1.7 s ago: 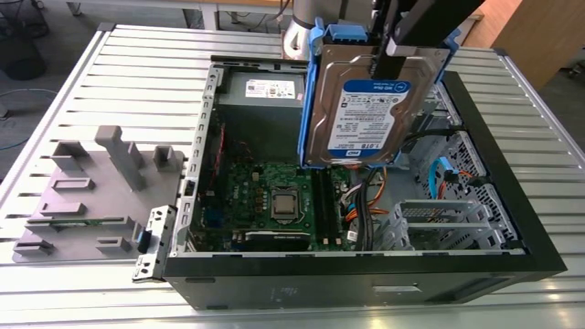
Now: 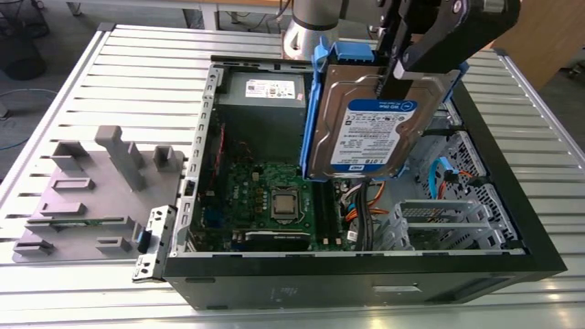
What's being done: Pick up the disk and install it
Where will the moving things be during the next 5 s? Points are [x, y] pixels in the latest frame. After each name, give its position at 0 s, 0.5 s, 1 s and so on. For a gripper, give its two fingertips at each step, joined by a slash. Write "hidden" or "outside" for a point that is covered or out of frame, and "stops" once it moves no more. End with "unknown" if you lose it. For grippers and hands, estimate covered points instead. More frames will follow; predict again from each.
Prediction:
hard drive in blue caddy: [376, 117] [382, 119] [389, 121] [396, 123] [399, 124] [399, 125] [398, 128] [395, 132] [395, 133] [400, 133] [409, 134]
black robot gripper: [391, 98]/[388, 83] [398, 100]/[395, 85] [406, 102]/[402, 87] [413, 104]/[409, 90] [417, 106]/[412, 92] [416, 108]/[412, 93] [415, 111]/[410, 96] [412, 116]/[407, 101] [411, 117]/[407, 102] [417, 118]/[413, 103] [428, 119]/[423, 104]

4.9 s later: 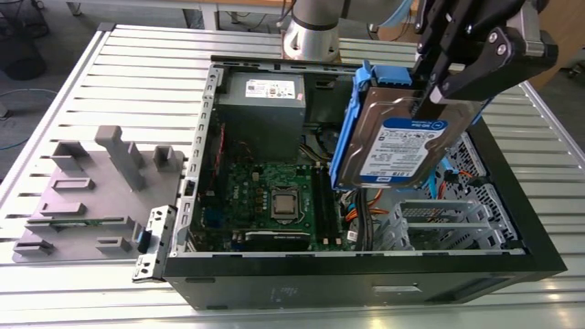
hard drive in blue caddy: [407, 133] [418, 135] [427, 136] [430, 138] [432, 145] [436, 151] [442, 156] [456, 158] [467, 159] [478, 161] [484, 163]
black robot gripper: [425, 119]/[420, 104] [438, 120]/[432, 105] [447, 122]/[441, 107] [451, 125]/[446, 110] [455, 131]/[449, 117] [459, 138]/[454, 123] [467, 145]/[461, 129] [482, 147]/[476, 132] [497, 150]/[490, 135] [509, 153]/[501, 137] [516, 155]/[509, 140]

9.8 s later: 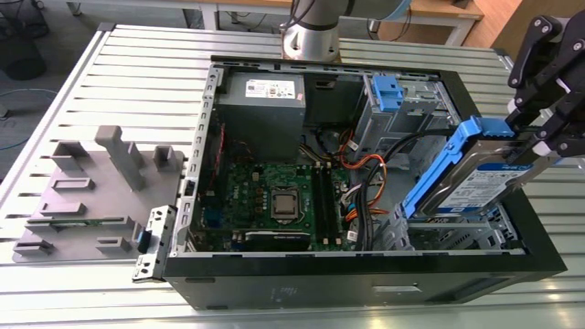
hard drive in blue caddy: [488, 172] [488, 172] [488, 172] [487, 172] [487, 172] [484, 174] [480, 178] [475, 182] [475, 182] [473, 184] [469, 189]
black robot gripper: [518, 164]/[511, 148] [518, 164]/[511, 148] [518, 164]/[511, 148] [518, 164]/[510, 149] [517, 164]/[510, 149] [514, 167]/[507, 152] [510, 171]/[502, 156] [504, 175]/[496, 161] [503, 176]/[495, 162] [499, 180]/[492, 165] [495, 184]/[487, 169]

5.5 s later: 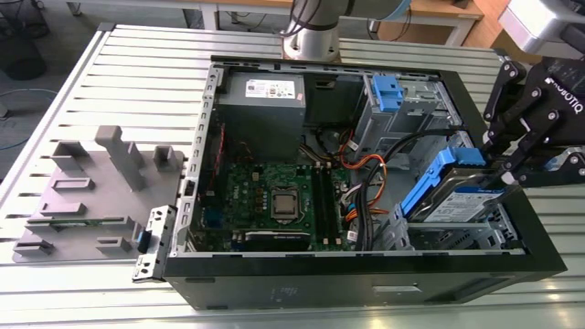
hard drive in blue caddy: [464, 194] [461, 198] [456, 201] [453, 205] [449, 209] [446, 211] [444, 213] [444, 213] [442, 215] [438, 220] [433, 224]
black robot gripper: [489, 189]/[482, 175] [484, 193]/[477, 179] [479, 197]/[472, 184] [474, 202]/[467, 188] [470, 206]/[463, 192] [466, 209]/[459, 195] [463, 211]/[456, 197] [463, 211]/[456, 197] [462, 212]/[455, 195] [462, 214]/[453, 192] [462, 215]/[450, 188]

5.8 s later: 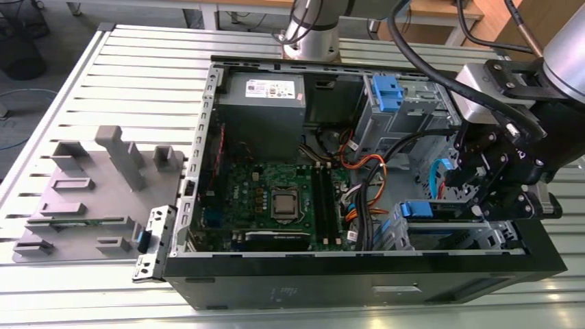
black robot gripper: [462, 218]/[447, 183] [462, 217]/[448, 182] [464, 216]/[448, 181] [465, 216]/[448, 180] [465, 216]/[448, 180] [465, 216]/[448, 180] [466, 214]/[448, 180] [468, 212]/[447, 179] [469, 209]/[447, 178] [466, 205]/[448, 174] [464, 200]/[449, 171]

